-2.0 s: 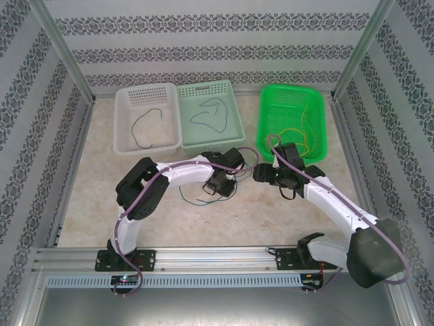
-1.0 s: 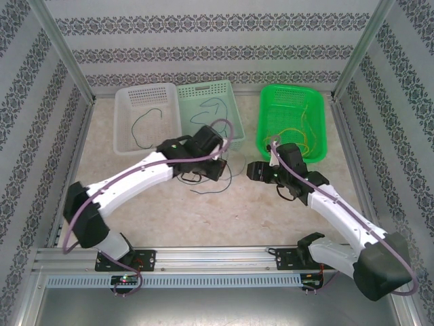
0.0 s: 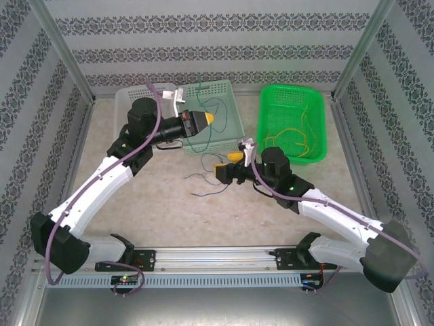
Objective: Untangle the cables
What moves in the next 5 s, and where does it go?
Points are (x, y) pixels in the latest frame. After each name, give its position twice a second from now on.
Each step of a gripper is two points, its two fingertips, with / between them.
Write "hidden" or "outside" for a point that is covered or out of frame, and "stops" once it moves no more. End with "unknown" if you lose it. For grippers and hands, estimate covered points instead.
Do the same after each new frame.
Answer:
green cable: (202, 122) (204, 117) (203, 114) (203, 114) (197, 112) (184, 105) (187, 112) (195, 115) (206, 117) (213, 121) (206, 121)
robot's left gripper: (212, 117)/(212, 117) (214, 109)/(214, 108) (210, 100)/(210, 100) (207, 101)/(207, 101) (204, 101)/(204, 100) (190, 98)/(191, 98) (194, 110)/(195, 110) (205, 120)/(206, 121) (213, 128)/(213, 128) (220, 136)/(220, 137) (210, 138)/(211, 138)
robot's right gripper: (214, 166)/(228, 157) (198, 160)/(214, 150) (192, 140)/(211, 132) (204, 137)/(224, 131) (206, 136)/(212, 133) (210, 152)/(211, 151) (205, 162)/(218, 156) (205, 139)/(216, 142) (193, 139)/(201, 137) (187, 129)/(192, 128) (194, 129)/(194, 130)

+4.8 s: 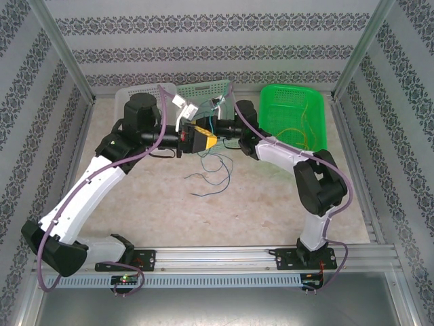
green cable: (213, 124) (196, 117) (174, 106) (155, 96) (151, 118) (153, 127) (156, 131) (157, 130) stops
long blue cable: (210, 170) (210, 170) (210, 170) (210, 170) (210, 170) (210, 170) (210, 170) (212, 163) (215, 157) (215, 123) (214, 109)
robot's left gripper: (216, 140)/(216, 141) (197, 139)/(197, 139) (178, 117)/(179, 117) (160, 97)/(160, 98) (160, 103)/(160, 103) (164, 118)/(165, 117) (152, 121)/(171, 112) (149, 132)/(169, 124) (148, 135)/(168, 128) (147, 137)/(167, 129) (147, 141)/(167, 134)
robot's right gripper: (190, 126)/(190, 126) (191, 141)/(191, 142) (191, 121)/(189, 140) (211, 123)/(212, 137) (218, 146)/(229, 155) (226, 159)/(240, 166) (231, 171)/(245, 174) (227, 167)/(234, 168) (224, 160)/(225, 160) (228, 109)/(229, 109) (231, 76)/(231, 76)

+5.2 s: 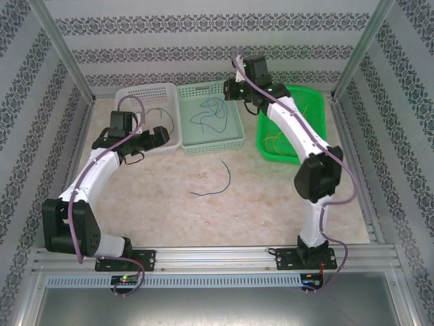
long blue cable: (214, 113) (214, 124) stops
short blue cable: (218, 183) (218, 183) (218, 183) (218, 183) (218, 183) (217, 181) (221, 150) (220, 127) (216, 123) stops
robot's left gripper: (147, 144)/(167, 136) (159, 159)/(180, 155) (186, 171)/(207, 179) (193, 187)/(205, 199) (191, 191)/(199, 202) (195, 197)/(196, 198) (200, 174)/(201, 174) (211, 133)/(211, 133) (198, 130)/(219, 136) (156, 132)/(181, 140) (124, 149)/(149, 151)
robot's right gripper: (225, 88)/(226, 88) (215, 103)/(226, 104) (219, 109)/(237, 111) (230, 114)/(247, 116) (238, 116)/(256, 118) (244, 115)/(262, 118) (251, 120)/(269, 123) (260, 144)/(279, 147) (272, 155)/(295, 158) (284, 160)/(308, 161) (282, 152)/(305, 153)

